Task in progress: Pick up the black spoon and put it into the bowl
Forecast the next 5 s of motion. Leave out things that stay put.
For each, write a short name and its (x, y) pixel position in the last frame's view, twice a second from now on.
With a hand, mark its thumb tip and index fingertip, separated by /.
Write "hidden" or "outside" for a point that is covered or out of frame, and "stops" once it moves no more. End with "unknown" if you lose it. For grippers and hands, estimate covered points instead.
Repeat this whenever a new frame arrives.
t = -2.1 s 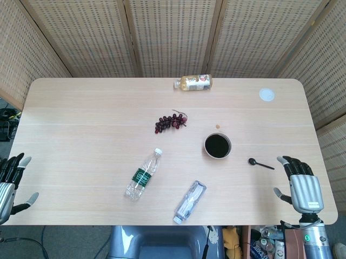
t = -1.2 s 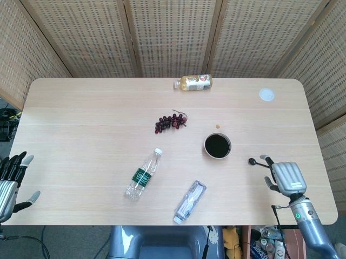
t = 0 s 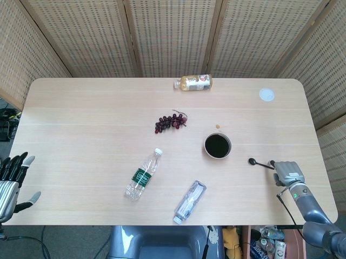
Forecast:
black spoon: (261, 164) (261, 164) (258, 167) (241, 172) (241, 172) (243, 172) (249, 172) (250, 170) (251, 169) (254, 166) (254, 166)
right robot hand: (275, 174)/(269, 163) (275, 174)/(270, 164) (270, 177)/(264, 167) (256, 177)/(248, 167) (252, 175)/(244, 165) (254, 173)/(248, 163) (263, 175)/(255, 165) (267, 175)/(260, 164) (266, 174)/(260, 164) (271, 175)/(265, 165) (267, 174)/(261, 164)

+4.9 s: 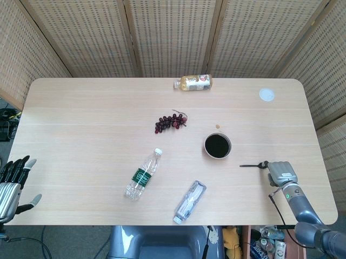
left robot hand: (41, 195)/(36, 160) (41, 195)/(36, 160) (38, 196)/(33, 161) (39, 195)/(33, 160) (38, 194)/(32, 160) (39, 194)/(33, 159) (39, 194)/(32, 160) (37, 194)/(31, 160) (36, 195)/(30, 160) stops
right robot hand: (269, 174)/(263, 165) (261, 173)/(255, 163) (257, 175)/(250, 165) (259, 170)/(253, 163) (264, 169)/(259, 156) (268, 170)/(264, 153) (265, 168)/(261, 152) (258, 166)/(255, 157) (253, 170)/(250, 163) (250, 173)/(248, 166) (249, 174)/(246, 168)

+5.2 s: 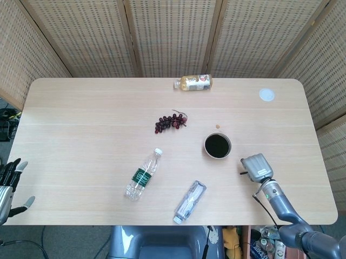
black spoon: (255, 171) (255, 171) (255, 171) (254, 170) (253, 169) (246, 165) (229, 156) (215, 149) (213, 148) (220, 146) (218, 146)
left robot hand: (35, 196)/(28, 162) (34, 197)/(27, 162) (33, 198)/(26, 163) (32, 198)/(25, 163) (32, 198)/(25, 163) (33, 197)/(25, 163) (32, 197)/(25, 163) (30, 199)/(22, 164) (28, 200)/(19, 165) stops
right robot hand: (249, 174)/(246, 168) (249, 174)/(246, 170) (248, 174)/(247, 170) (248, 173)/(246, 170) (248, 173)/(246, 169) (241, 169)/(239, 165) (223, 161)/(220, 155) (210, 155)/(207, 149) (207, 152)/(204, 147) (212, 150)/(209, 145) (211, 149)/(208, 145)

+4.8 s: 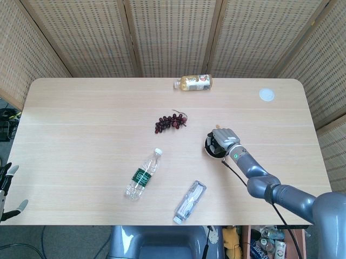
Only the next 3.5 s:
right robot hand: (211, 147)/(208, 144) (211, 152)/(209, 148) (211, 147)/(209, 143) (213, 148)/(210, 144) (211, 148)/(208, 145) (209, 150)/(206, 146) (212, 150)/(210, 142) (216, 148)/(214, 131)

